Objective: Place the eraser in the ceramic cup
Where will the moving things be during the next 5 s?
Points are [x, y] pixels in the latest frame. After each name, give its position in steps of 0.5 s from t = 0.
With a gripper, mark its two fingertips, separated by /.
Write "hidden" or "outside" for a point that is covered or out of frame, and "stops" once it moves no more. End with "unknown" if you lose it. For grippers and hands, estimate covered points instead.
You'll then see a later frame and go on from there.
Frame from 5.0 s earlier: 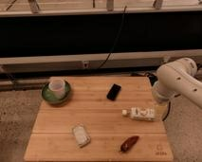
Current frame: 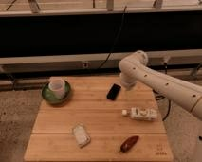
robot gripper: [123, 88]/[133, 93] [121, 88]/[132, 93] [119, 88]/[131, 93] [118, 88]/[130, 94] [116, 88]/[129, 94] [114, 88]/[128, 95] [112, 88]/[127, 95] [110, 88]/[126, 96] [108, 89]/[125, 96] [106, 89]/[124, 96] [104, 89]/[123, 97]

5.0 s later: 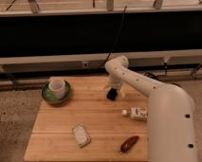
black eraser: [114, 92] [113, 91] [113, 90] [112, 90] [112, 89] [111, 88] [110, 87] [110, 87] [109, 86] [109, 85] [108, 84]
robot gripper: [104, 89]/[123, 97] [104, 88]/[122, 96] [104, 88]/[121, 95] [104, 87]/[120, 94] [104, 87]/[119, 93] [104, 86]/[118, 92] [103, 86]/[117, 91] [103, 85]/[116, 89] [103, 85]/[115, 88] [103, 84]/[114, 87] [103, 84]/[113, 86]

